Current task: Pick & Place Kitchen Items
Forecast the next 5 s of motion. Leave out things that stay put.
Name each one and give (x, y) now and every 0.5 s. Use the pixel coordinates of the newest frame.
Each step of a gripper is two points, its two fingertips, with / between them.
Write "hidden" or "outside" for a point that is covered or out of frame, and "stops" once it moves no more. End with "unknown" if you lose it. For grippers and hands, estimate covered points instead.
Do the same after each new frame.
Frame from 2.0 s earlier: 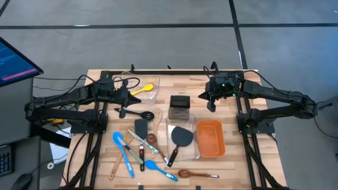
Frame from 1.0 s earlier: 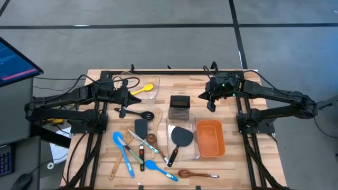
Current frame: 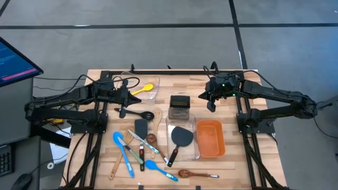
robot's left gripper: (142, 101)/(142, 101) (142, 101)/(142, 101) (142, 101)/(142, 101) (142, 101)/(142, 101) (142, 101)/(142, 101) (142, 101)/(142, 101) (142, 101)/(142, 101) (142, 101)/(142, 101) (144, 100)/(144, 101) (146, 110)/(146, 110) (147, 120)/(147, 120)

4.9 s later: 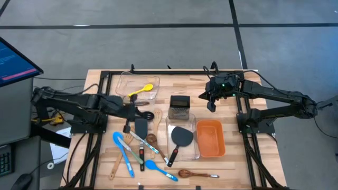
green-handled knife: (131, 150) (131, 150) (131, 150) (131, 150) (131, 150) (131, 150) (131, 150) (131, 150) (131, 150) (130, 146) (128, 137)
robot's left gripper: (148, 117)/(148, 118) (147, 134)/(147, 134) (138, 142)/(138, 142) (134, 147)/(134, 147) (132, 144)/(131, 147) (132, 146)/(128, 151) (133, 147)/(130, 153) (132, 149)/(129, 154) (132, 152)/(131, 153) (133, 153)/(133, 153) (138, 142)/(138, 142)
robot's right gripper: (198, 97)/(198, 97) (198, 97)/(198, 97) (198, 96)/(198, 96) (197, 96)/(197, 96) (195, 98)/(195, 98) (191, 102)/(191, 102) (193, 97)/(193, 97) (195, 99)/(195, 99) stops

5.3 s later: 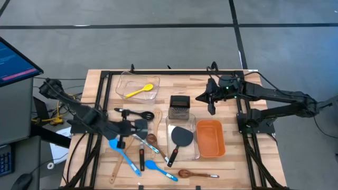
green-handled knife: (127, 130) (128, 125) (135, 117) (138, 114) (151, 110) (161, 111) (162, 116) (162, 120) (164, 119) stops
robot's left gripper: (139, 130)/(139, 131) (143, 122)/(143, 122) (147, 112)/(147, 113) (149, 110)/(149, 111) (162, 109)/(162, 110) (171, 112)/(171, 113) (170, 121)/(170, 122) (169, 122)/(169, 122) (174, 119)/(174, 120) (173, 118)/(173, 118) (172, 117)/(172, 117)
robot's right gripper: (195, 99)/(195, 99) (204, 104)/(204, 104) (215, 113)/(215, 113) (221, 116)/(221, 116) (222, 114)/(222, 114) (220, 115)/(220, 115) (220, 116)/(220, 116) (219, 116)/(219, 116) (209, 110)/(209, 109) (198, 111)/(198, 111) (189, 110)/(189, 110)

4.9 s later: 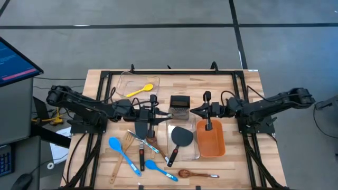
green-handled knife: (164, 117) (162, 116) (160, 115) (159, 115) (160, 113) (167, 109) (166, 109) (166, 110) (167, 110) (171, 109) (184, 107)
robot's left gripper: (173, 117)/(173, 118) (170, 117)/(170, 117) (168, 116)/(168, 117) (167, 116)/(167, 116) (167, 114)/(167, 114) (173, 111)/(173, 111) (173, 111)/(173, 111) (173, 110)/(173, 111) (173, 110)/(173, 111) (173, 107)/(173, 111) (165, 102)/(165, 108)
robot's right gripper: (190, 111)/(190, 111) (183, 109)/(183, 109) (181, 111)/(181, 107) (179, 109)/(179, 105) (168, 116)/(168, 106) (168, 118)/(168, 107) (168, 117)/(168, 109) (168, 113)/(168, 112) (168, 113)/(168, 113) (169, 113)/(169, 113) (182, 100)/(182, 100)

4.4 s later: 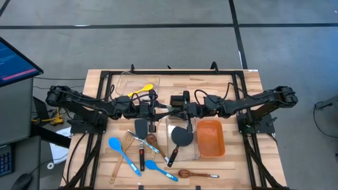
green-handled knife: (168, 110) (181, 107) (195, 105) (206, 105) (209, 120) (211, 132) (210, 135) (208, 138) stops
robot's left gripper: (173, 108)/(173, 112) (167, 102)/(167, 109) (157, 101)/(157, 107) (157, 104)/(156, 109) (157, 104)/(156, 110) (157, 104)/(156, 110) (157, 104)/(156, 110) (157, 104)/(156, 110) (157, 105)/(156, 110) (156, 111)/(156, 116) (155, 118)/(154, 124)
robot's right gripper: (169, 113)/(169, 113) (178, 103)/(178, 103) (198, 102)/(198, 102) (210, 112)/(210, 112) (214, 131)/(214, 131) (213, 140)/(213, 140) (212, 143)/(212, 143) (209, 139)/(210, 137) (205, 124)/(206, 121) (195, 118)/(195, 115) (192, 121)/(192, 118)

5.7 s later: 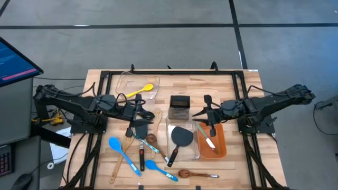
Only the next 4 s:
robot's left gripper: (155, 117)/(154, 123) (155, 114)/(154, 119) (145, 138)/(143, 143) (141, 147)/(138, 151) (150, 151)/(147, 156) (145, 154)/(143, 158) (138, 159)/(135, 163) (124, 149)/(121, 153) (131, 153)/(129, 157)
robot's right gripper: (192, 119)/(192, 117) (193, 120)/(193, 117) (193, 120)/(193, 117) (191, 116)/(191, 114) (190, 110)/(191, 108) (191, 111)/(192, 108) (191, 111)/(192, 109) (192, 114)/(192, 112) (190, 106)/(190, 104)

